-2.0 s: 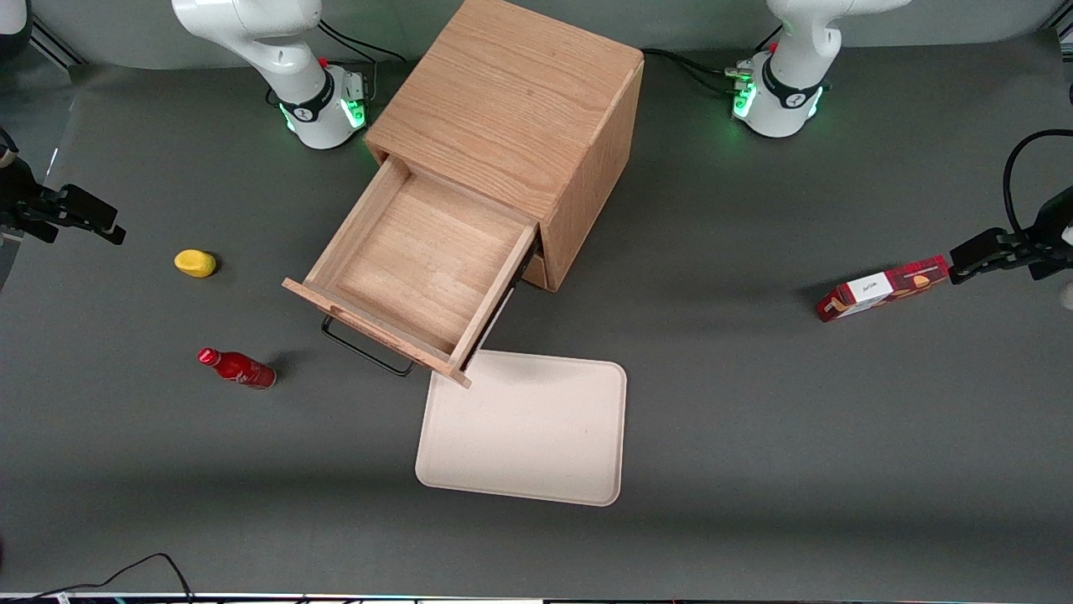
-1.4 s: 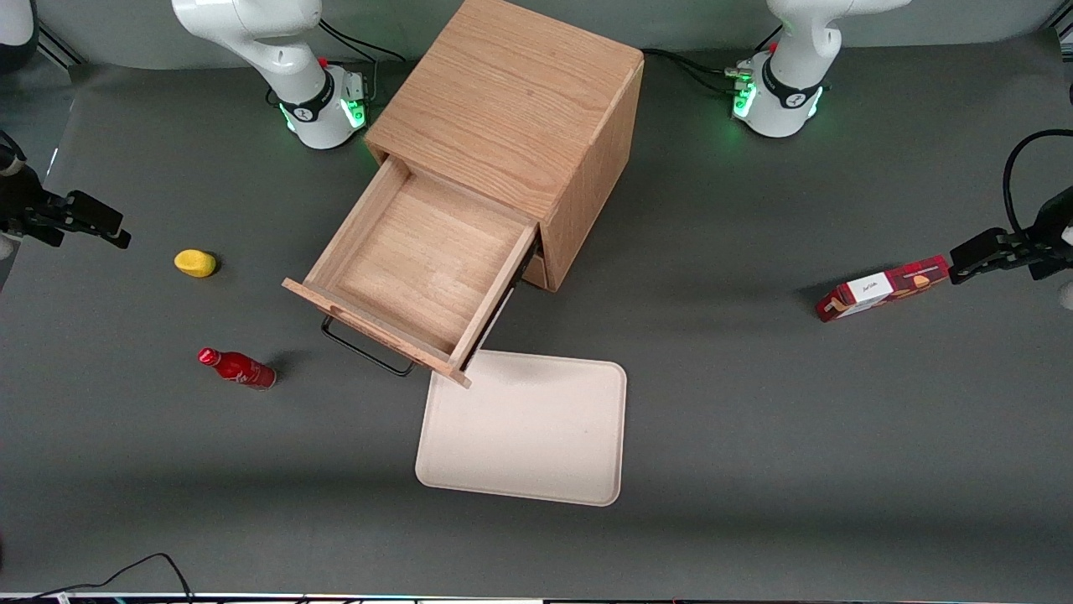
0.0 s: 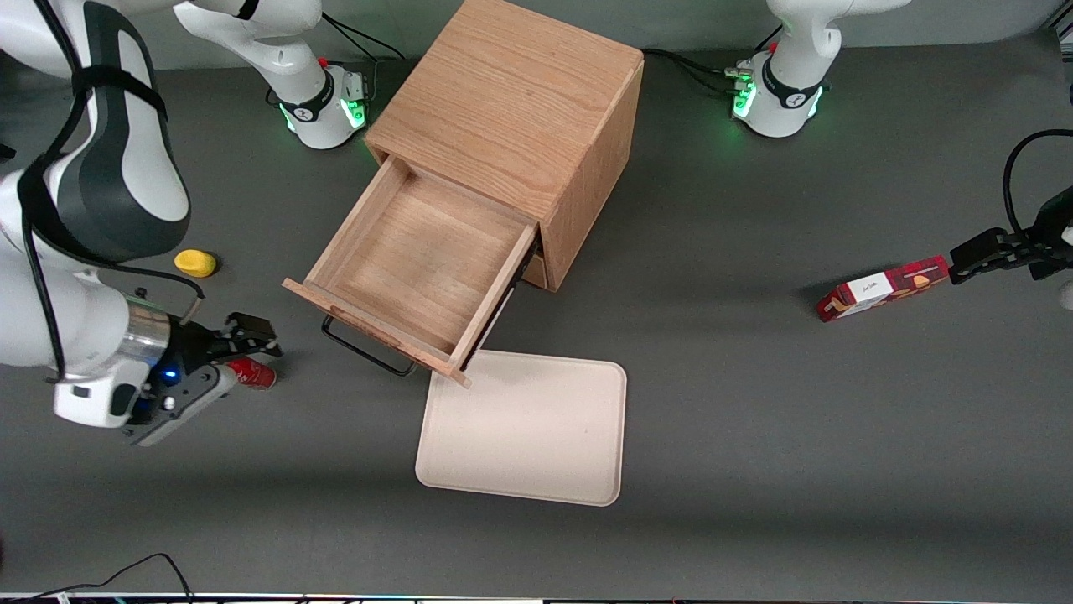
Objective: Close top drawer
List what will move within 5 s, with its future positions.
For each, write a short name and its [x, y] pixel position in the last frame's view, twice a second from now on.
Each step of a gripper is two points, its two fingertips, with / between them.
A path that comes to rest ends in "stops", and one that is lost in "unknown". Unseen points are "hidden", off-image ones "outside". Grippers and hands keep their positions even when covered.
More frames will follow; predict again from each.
wooden top drawer: [419, 268] [419, 268] [419, 268] [419, 268] [419, 268] [419, 267] [423, 263] [426, 256] [437, 240] [449, 223] [464, 201]
gripper: [224, 389]/[275, 352] [288, 399]/[324, 359] [313, 395]/[345, 355] [327, 390]/[356, 348] [334, 387]/[363, 345] [338, 385]/[367, 344] [347, 382]/[374, 341] [355, 376]/[381, 334] [364, 356]/[391, 315] [375, 338]/[403, 297] [390, 314]/[419, 273]

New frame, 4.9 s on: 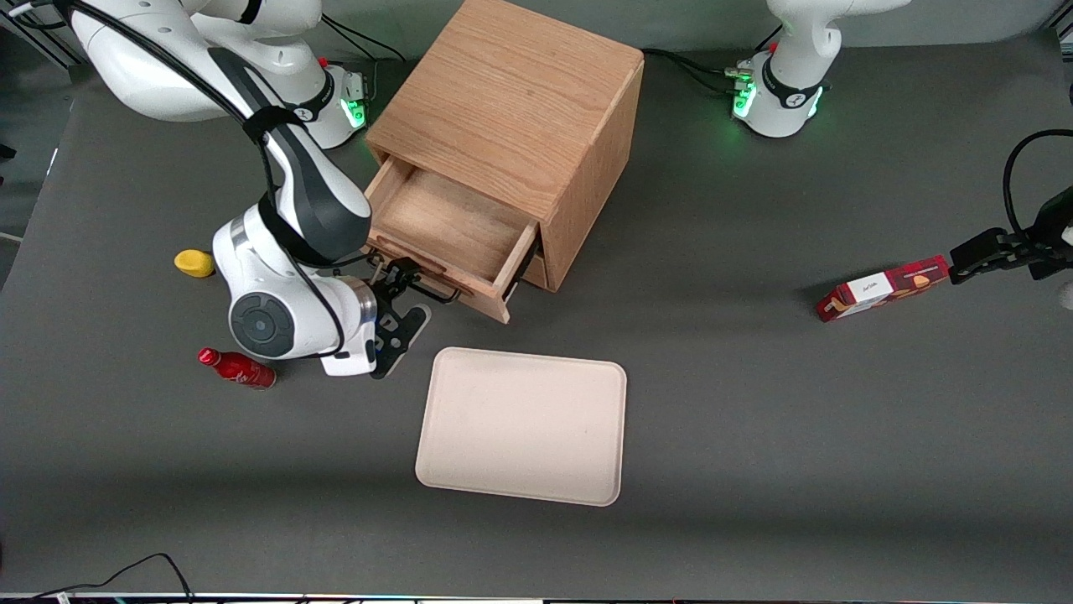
wooden top drawer: [461, 205] [474, 184] [484, 169] [494, 154] [499, 146] stops
gripper: [387, 318]/[415, 278] [401, 295]/[430, 255] [414, 276]/[443, 236] [425, 263]/[455, 223] [432, 255]/[462, 216] [433, 254]/[463, 215] [430, 250]/[460, 211] [424, 246]/[455, 206] [403, 249]/[439, 208] [307, 266]/[359, 236] [182, 273]/[244, 263]

